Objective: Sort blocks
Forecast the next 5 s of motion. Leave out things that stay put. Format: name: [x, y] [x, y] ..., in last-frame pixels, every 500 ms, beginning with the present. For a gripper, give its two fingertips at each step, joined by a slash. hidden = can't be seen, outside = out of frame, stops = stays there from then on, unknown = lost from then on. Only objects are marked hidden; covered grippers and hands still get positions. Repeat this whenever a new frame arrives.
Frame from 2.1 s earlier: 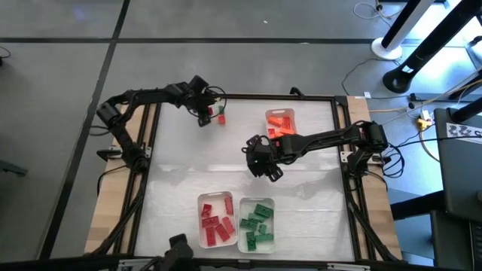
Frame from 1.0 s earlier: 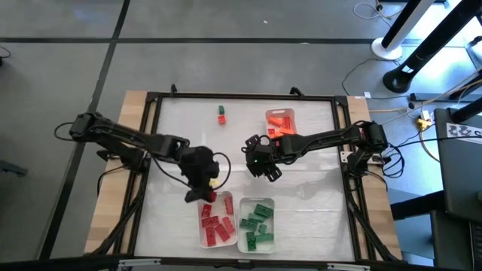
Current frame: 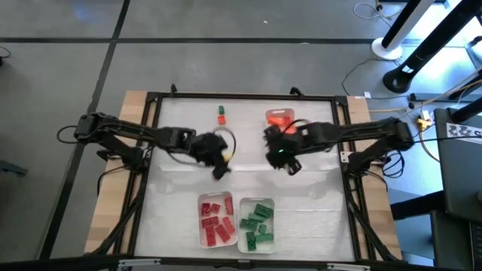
small orange block: [221, 120] hidden hidden hidden [221, 120] hidden hidden hidden hidden [271, 118] [275, 121]
robot's left gripper: [227, 166]/[230, 174] [221, 125]/[230, 127] [221, 120]/[230, 120] [218, 113]/[227, 113] [220, 116]/[229, 116] [218, 113]/[225, 113] [222, 116]/[227, 117] [231, 120]/[235, 121] [259, 114]/[262, 116] [275, 119]/[278, 122] [274, 116]/[280, 121]
robot's right gripper: [273, 159]/[265, 147] [291, 149]/[289, 134] [290, 161]/[288, 147] [290, 163]/[288, 149] [291, 162]/[289, 148] [302, 158]/[304, 143] stops

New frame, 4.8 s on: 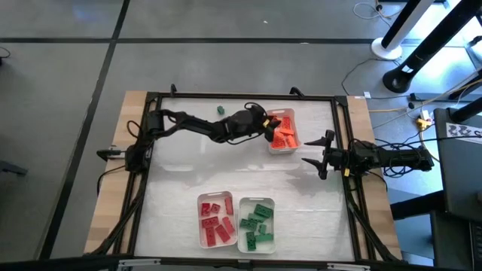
robot's left gripper: [277, 117]/[281, 121] [273, 114]/[279, 120] [241, 105]/[249, 110] [225, 103]/[233, 109] [220, 103]/[227, 110] [218, 104]/[224, 112] [216, 105]/[222, 112] [219, 103]/[225, 110] [218, 105]/[224, 112] [219, 106]/[223, 111] [222, 109]/[225, 113]

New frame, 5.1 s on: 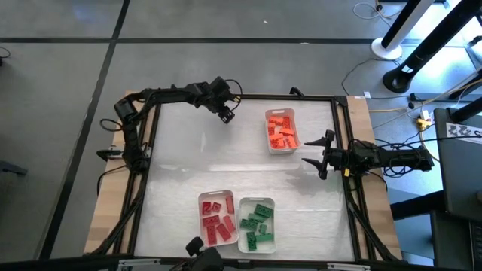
small green block: hidden [241, 184] [247, 201] [251, 213] stops
robot's left gripper: [224, 109]/[227, 113] [239, 141]/[240, 144] [248, 203]/[245, 209] [253, 206]/[249, 218] [237, 174]/[235, 189] [194, 140]/[195, 153] [180, 133]/[182, 144] [185, 139]/[188, 150] [181, 129]/[186, 138] [183, 131]/[188, 142] [182, 125]/[188, 135]

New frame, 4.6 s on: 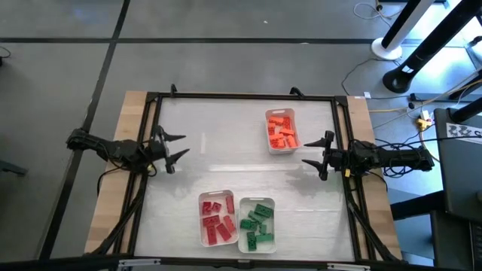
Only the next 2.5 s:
robot's left gripper: [185, 136]/[189, 148] [183, 124]/[189, 135] [186, 128]/[190, 139] stops

